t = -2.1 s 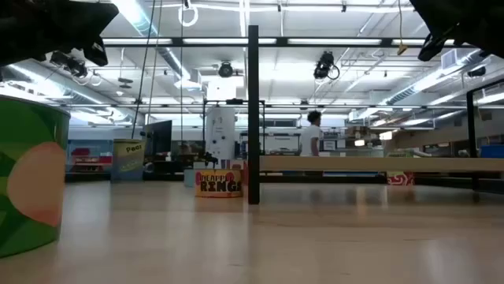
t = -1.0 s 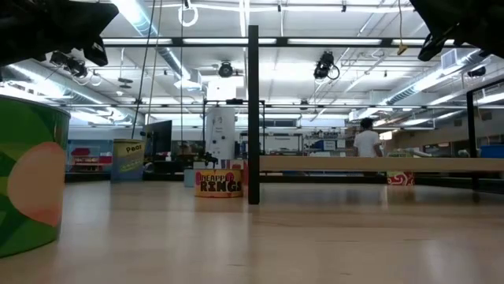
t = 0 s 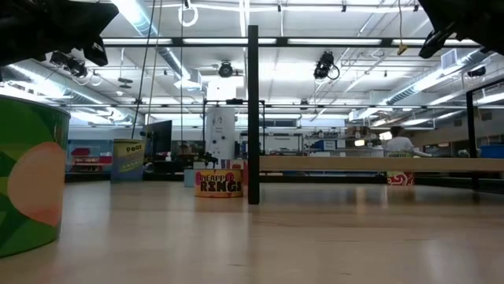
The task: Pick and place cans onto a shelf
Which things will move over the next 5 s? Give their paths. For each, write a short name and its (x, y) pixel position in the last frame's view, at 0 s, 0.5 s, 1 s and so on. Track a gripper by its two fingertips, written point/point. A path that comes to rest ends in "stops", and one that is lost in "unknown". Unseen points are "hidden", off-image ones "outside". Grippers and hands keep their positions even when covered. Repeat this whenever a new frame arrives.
robot's right gripper: outside outside outside outside outside outside outside outside outside (433, 70)/(385, 72) (417, 102)/(378, 105)

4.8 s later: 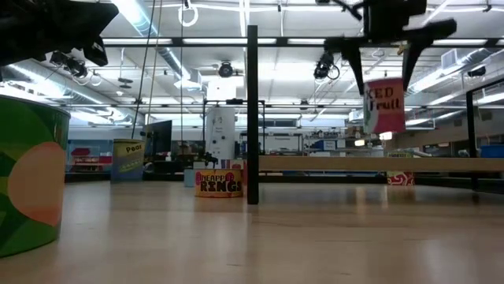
pink mixed fruit can: (384, 106) (391, 121) (353, 119) (302, 102) (307, 105) (339, 114) (353, 125) (350, 130) (345, 130) (347, 131) (349, 131)
robot's right gripper: (405, 93)/(367, 96) (410, 107)/(370, 109) (379, 111)/(341, 105) (322, 100)/(289, 84) (337, 99)/(301, 92) (373, 102)/(335, 102) (387, 116)/(348, 117) (370, 118)/(332, 115) (364, 118)/(325, 114) (373, 117)/(329, 114) (373, 108)/(329, 103)

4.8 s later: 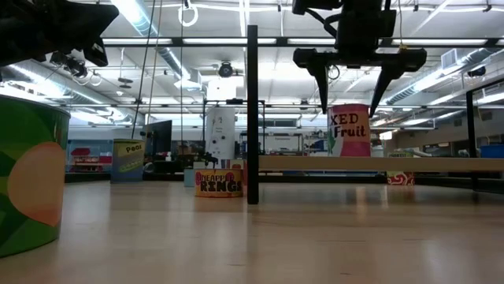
yellow-green spaghetti sauce can: (400, 169) (400, 169) (400, 169) (400, 169) (400, 169) (400, 169) (400, 169) (399, 169) (398, 169) (397, 169) (384, 150)
robot's right gripper: (372, 116)/(327, 112) (404, 91)/(366, 96) (387, 113)/(381, 118) (373, 116)/(370, 119) (375, 86)/(383, 83) (357, 107)/(387, 110) (381, 140)/(413, 140) (385, 151)/(416, 149) (381, 150)/(413, 150) (381, 158)/(411, 158) (377, 151)/(401, 150)

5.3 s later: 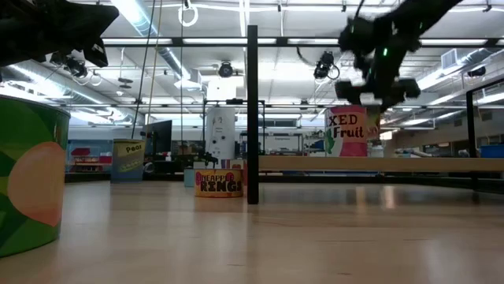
yellow-green spaghetti sauce can: (366, 123) (337, 54) (370, 83) (381, 106) (379, 118) (374, 115) (371, 116) (372, 118) (373, 118) (377, 119) (377, 119)
robot's right gripper: (353, 111)/(376, 111) (324, 42)/(350, 53) (362, 68)/(400, 76) (357, 102)/(400, 108) (349, 105)/(396, 112) (347, 94)/(394, 102) (344, 92)/(391, 101) (344, 96)/(391, 103) (340, 95)/(387, 101) (330, 57)/(371, 64) outside

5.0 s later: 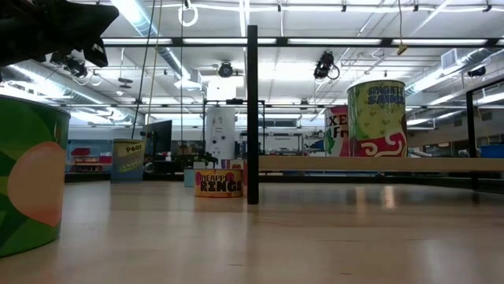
yellow-green spaghetti sauce can: (377, 119) (377, 119) (377, 119) (376, 120) (374, 120) (371, 120) (370, 120) (370, 120) (366, 120) (360, 120) (358, 120)
wooden shelf with black frame: (377, 160) (377, 160) (377, 160) (377, 160) (377, 160) (377, 160) (377, 160) (377, 160) (374, 160) (367, 160) (366, 160)
robot's right gripper: outside (388, 93)/(419, 103) (370, 99)/(405, 108) (361, 102)/(397, 109) (354, 101)/(390, 109) (346, 99)/(382, 107) (304, 15)/(326, 33) (236, 21)/(255, 34) (211, 80)/(229, 85) (214, 111)/(231, 114) (230, 142)/(237, 145)

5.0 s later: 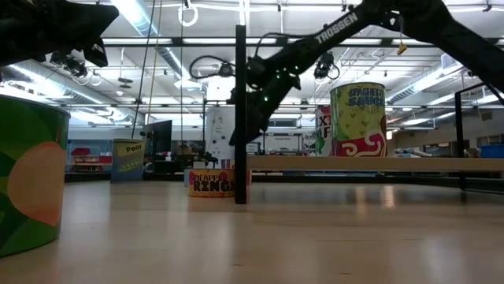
small red and white striped can: (239, 172) (237, 172) (237, 172) (236, 172) (274, 124) (312, 77) (377, 75) (409, 112) (401, 136) (392, 142) (391, 142)
robot's right gripper: (230, 142)/(237, 145) (231, 155)/(236, 160) (227, 156)/(231, 159) (227, 161)/(231, 162) (232, 155)/(239, 154) (276, 68)/(294, 73) (369, 58)/(390, 65) (392, 111)/(419, 114) (373, 132)/(403, 135) (367, 134)/(401, 137) (366, 126)/(400, 131)

